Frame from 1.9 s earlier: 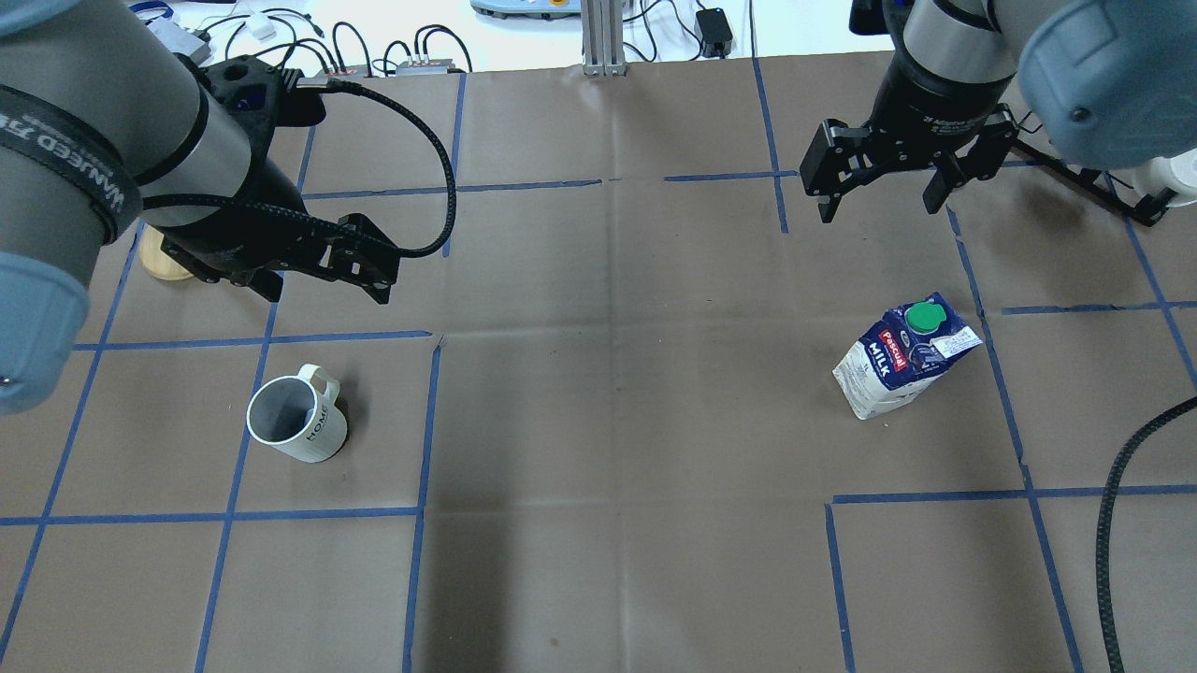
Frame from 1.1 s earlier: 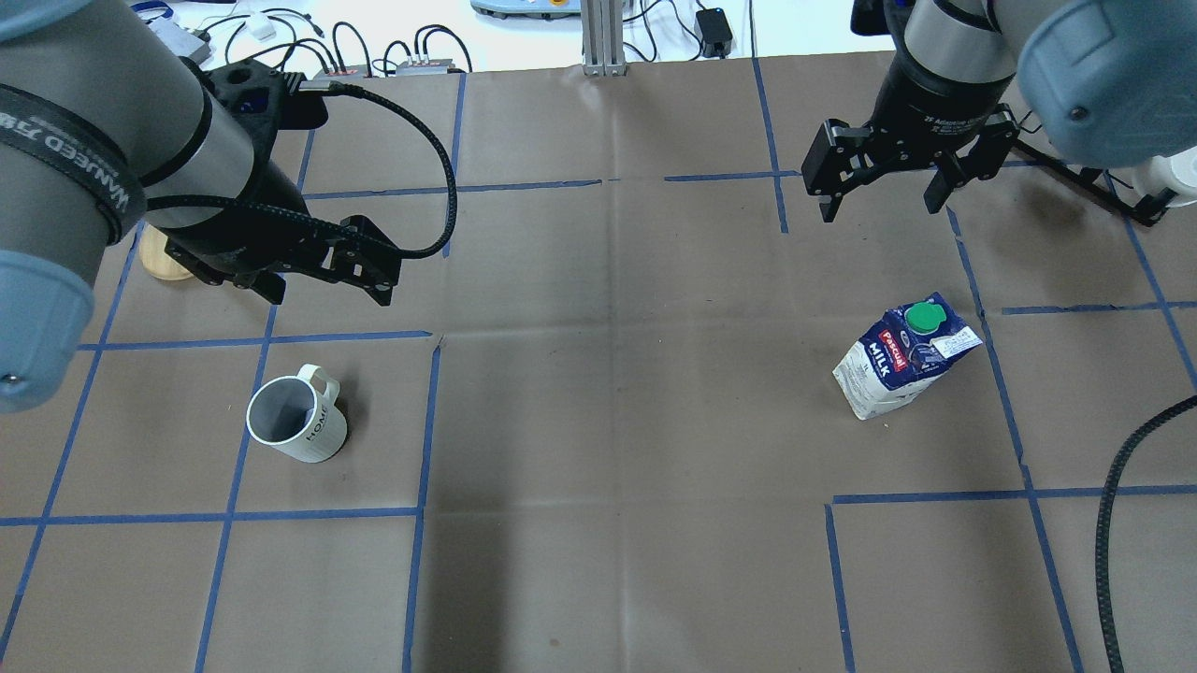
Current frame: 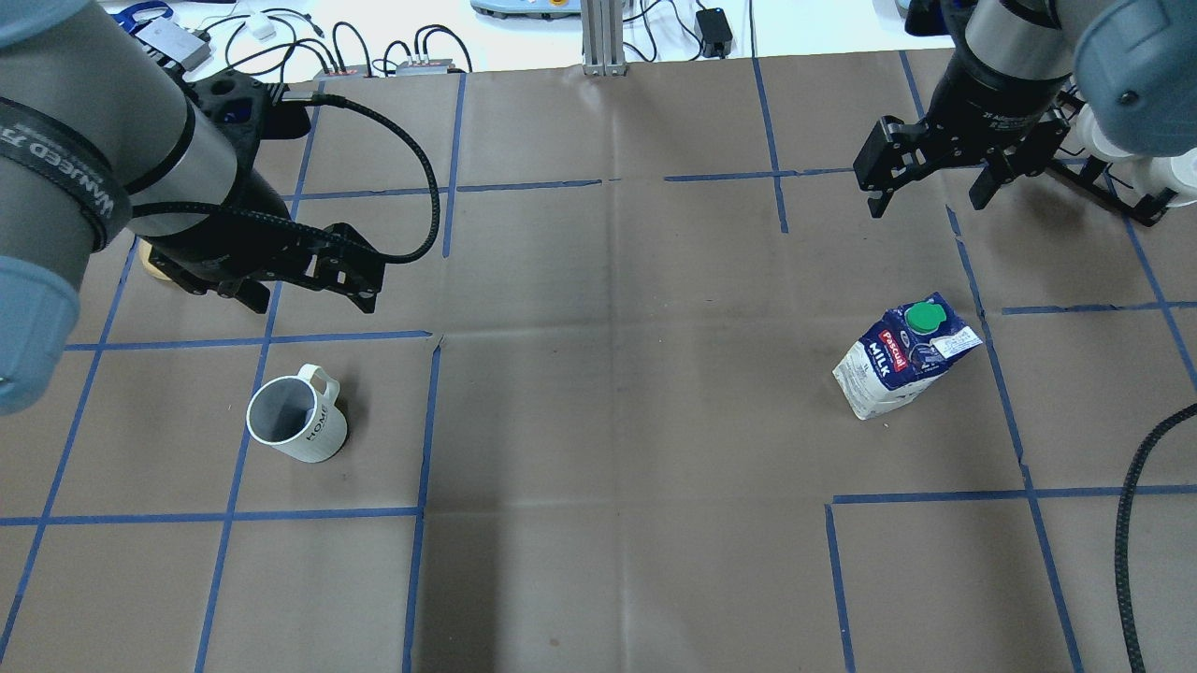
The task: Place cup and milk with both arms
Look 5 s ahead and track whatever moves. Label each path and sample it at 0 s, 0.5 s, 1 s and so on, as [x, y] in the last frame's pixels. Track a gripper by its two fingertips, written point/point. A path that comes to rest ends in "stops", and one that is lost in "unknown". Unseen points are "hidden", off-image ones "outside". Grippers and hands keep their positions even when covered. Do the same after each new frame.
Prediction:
white mug: [297, 415] [297, 415] [297, 415] [297, 415] [297, 415] [297, 416] [296, 418] [294, 422] [295, 390] [361, 311] [431, 268]
robot's left gripper: [272, 304]/[370, 303] [229, 343]/[320, 337] [200, 382]/[279, 381] [212, 407]/[284, 405] [213, 403]/[283, 402] [219, 424]/[289, 423] [239, 435]/[286, 434] [261, 434]/[264, 434] [266, 375]/[269, 375] [339, 303]/[342, 303] [425, 249]/[428, 249]
robot's right gripper: [878, 208]/[972, 202] [876, 218]/[966, 208] [878, 230]/[966, 221] [878, 222]/[968, 214] [885, 218]/[979, 209] [889, 216]/[985, 206] [896, 197]/[995, 187] [897, 191]/[998, 180] [897, 190]/[997, 180] [895, 192]/[995, 182] [890, 211]/[988, 201]

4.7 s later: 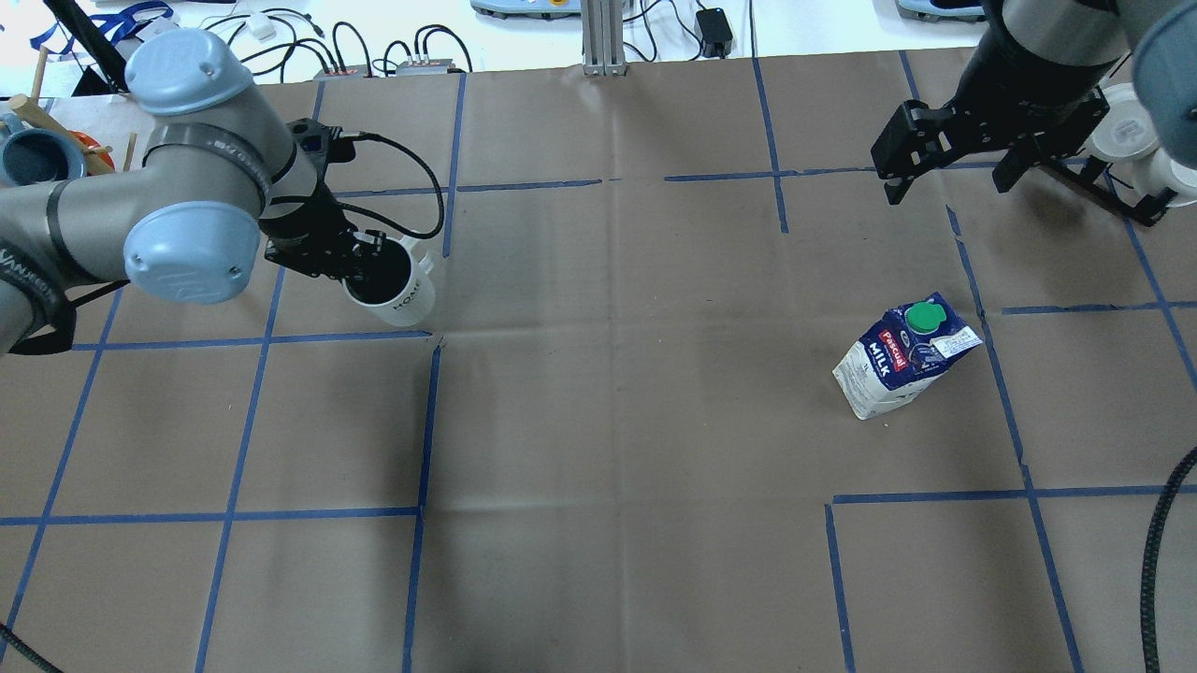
white mug: [391, 282] [452, 261] [513, 239] [562, 222] stops
robot's left gripper: [367, 284]/[370, 284] [455, 234]/[458, 234] [517, 231]/[520, 230] [536, 230]/[539, 230] [543, 234]/[546, 234] [528, 236]/[553, 234] [492, 209]/[561, 204] [430, 200]/[515, 193] [319, 272]/[420, 263] [275, 326]/[380, 316] [279, 317]/[379, 311]
robot's right gripper: [895, 195]/[994, 184] [884, 237]/[979, 227] [882, 257]/[977, 249] [889, 232]/[986, 224] [889, 227]/[987, 219] [888, 227]/[986, 220] [888, 227]/[986, 220] [891, 227]/[988, 219] [892, 236]/[987, 225] [909, 279]/[996, 269] [890, 321]/[971, 311]

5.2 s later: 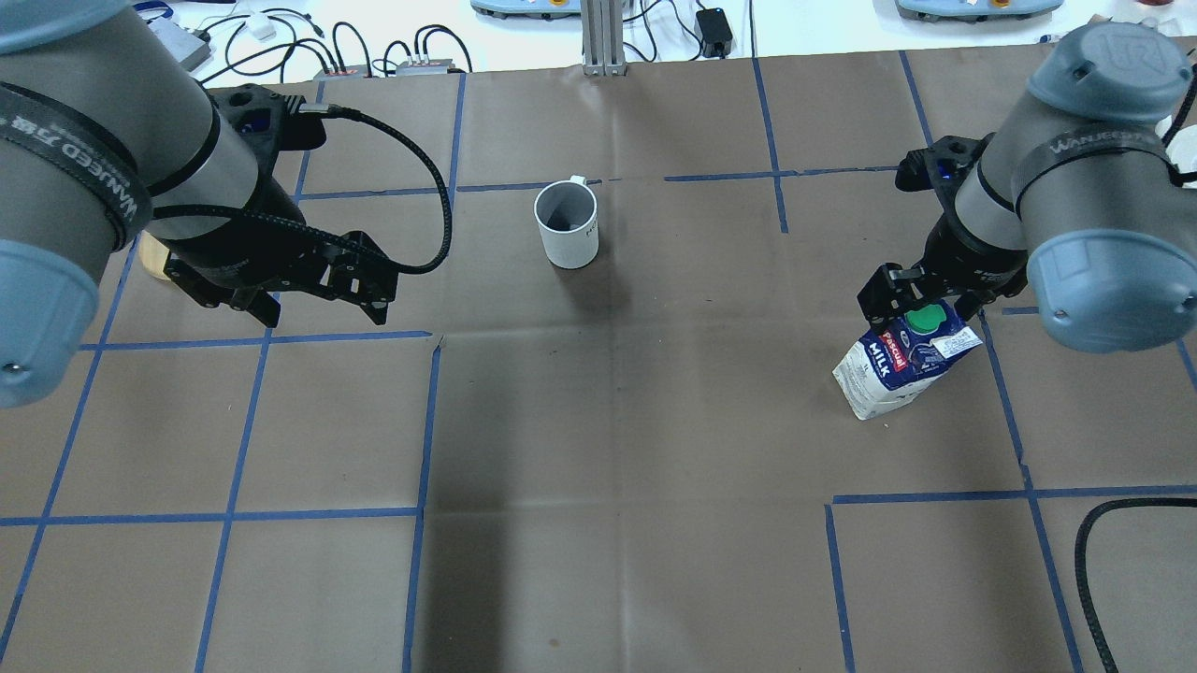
blue and white milk carton: [905, 357] [905, 357] [905, 348] [907, 322] [893, 275] [762, 205] [671, 176] [649, 188] stops
robot's left gripper: [281, 318]/[380, 315] [273, 306]/[371, 302] [265, 305]/[362, 298] [265, 300]/[361, 293] [264, 303]/[361, 296] [264, 305]/[360, 298] [263, 306]/[360, 300] [261, 307]/[359, 300] [262, 312]/[359, 306] stops
robot's right gripper: [879, 324]/[959, 312] [872, 330]/[950, 318] [885, 331]/[933, 323] [899, 289]/[941, 282] [886, 220]/[931, 217] [746, 137]/[788, 136] [650, 139]/[689, 140] [629, 151]/[670, 154] [603, 143]/[673, 150] [652, 120]/[731, 116] [778, 144]/[869, 136]

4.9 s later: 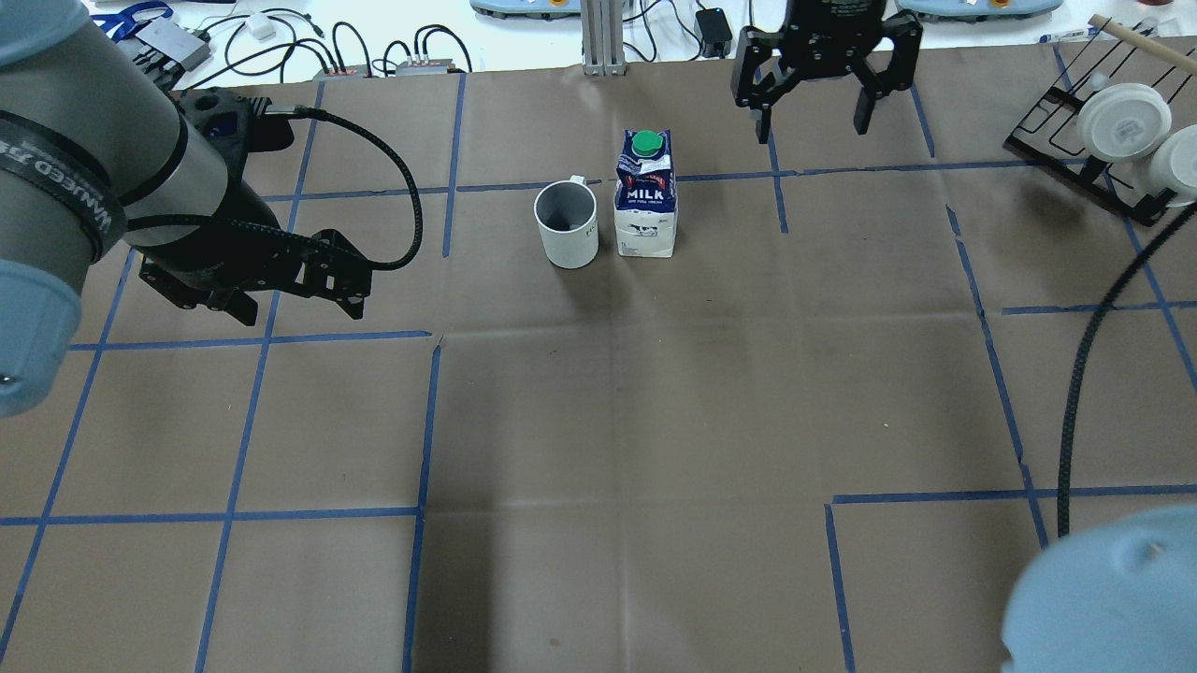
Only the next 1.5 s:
robot's right gripper: [766, 138]/[856, 130] [845, 230]/[944, 226] [846, 251]/[946, 249] [848, 241]/[949, 241]

